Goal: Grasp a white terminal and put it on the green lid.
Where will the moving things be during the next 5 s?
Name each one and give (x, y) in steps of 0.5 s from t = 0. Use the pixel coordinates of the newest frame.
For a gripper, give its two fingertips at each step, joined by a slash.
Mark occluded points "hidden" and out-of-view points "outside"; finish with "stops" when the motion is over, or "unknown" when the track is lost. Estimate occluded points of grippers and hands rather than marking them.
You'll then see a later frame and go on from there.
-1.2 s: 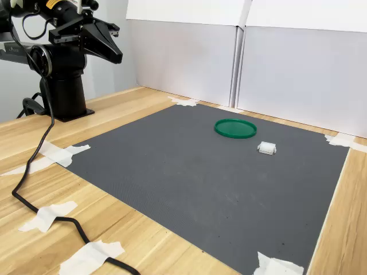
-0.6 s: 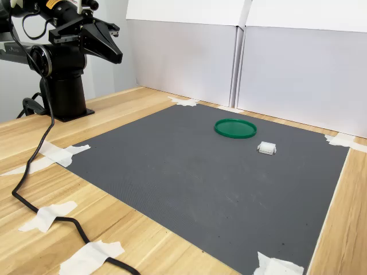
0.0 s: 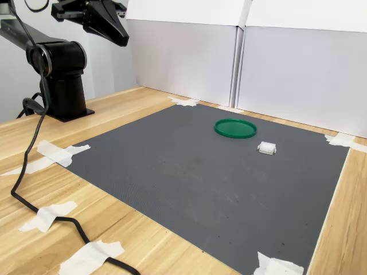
white terminal block: (267, 148) (267, 148) (267, 148) (267, 148) (267, 148) (267, 148) (267, 148) (267, 148) (267, 148) (267, 139) (269, 105)
gripper: (125, 44)/(125, 44) (143, 44)/(143, 44) (173, 49)/(173, 49) (196, 69)/(200, 72) (227, 62)/(240, 74) (243, 81)/(260, 92) (258, 110)/(278, 122) (258, 131)/(278, 146) (261, 138)/(280, 154) (263, 144)/(273, 153) (268, 113)/(277, 119)

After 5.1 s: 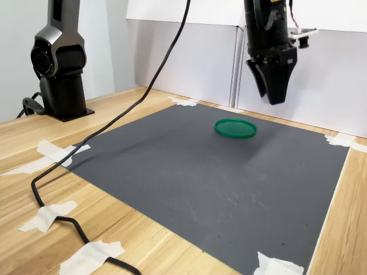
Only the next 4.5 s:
white terminal block: (270, 98) (248, 100) (236, 111) (235, 120) (233, 124) stops
gripper: (268, 98)/(276, 104) (237, 91)/(246, 96) (234, 108)/(243, 113) (231, 118)/(241, 124) (231, 109)/(244, 117) (245, 52)/(250, 51) outside (136, 14)/(136, 14) (121, 50)/(121, 50) (120, 73)/(120, 73)

